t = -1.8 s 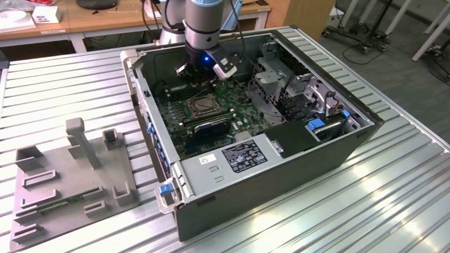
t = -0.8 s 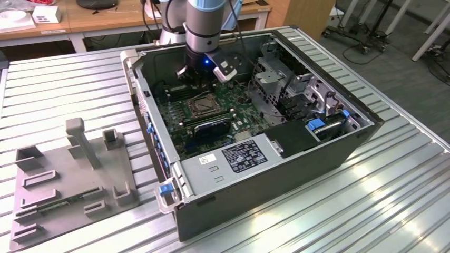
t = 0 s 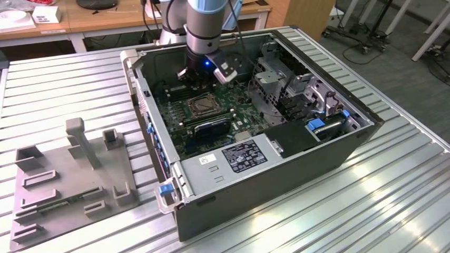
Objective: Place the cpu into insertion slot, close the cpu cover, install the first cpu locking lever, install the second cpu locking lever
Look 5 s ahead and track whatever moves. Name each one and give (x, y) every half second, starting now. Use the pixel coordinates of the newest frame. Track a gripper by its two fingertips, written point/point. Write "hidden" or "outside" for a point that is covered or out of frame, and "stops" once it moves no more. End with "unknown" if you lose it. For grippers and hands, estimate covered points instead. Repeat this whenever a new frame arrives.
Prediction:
gripper: (199, 94)/(199, 94) (200, 94)/(199, 94) (200, 94)/(200, 94) (200, 93)/(200, 93) (200, 92)/(200, 92) (200, 91)/(200, 91) (200, 91)/(200, 91) (200, 89)/(200, 89) (200, 87)/(200, 88) stops

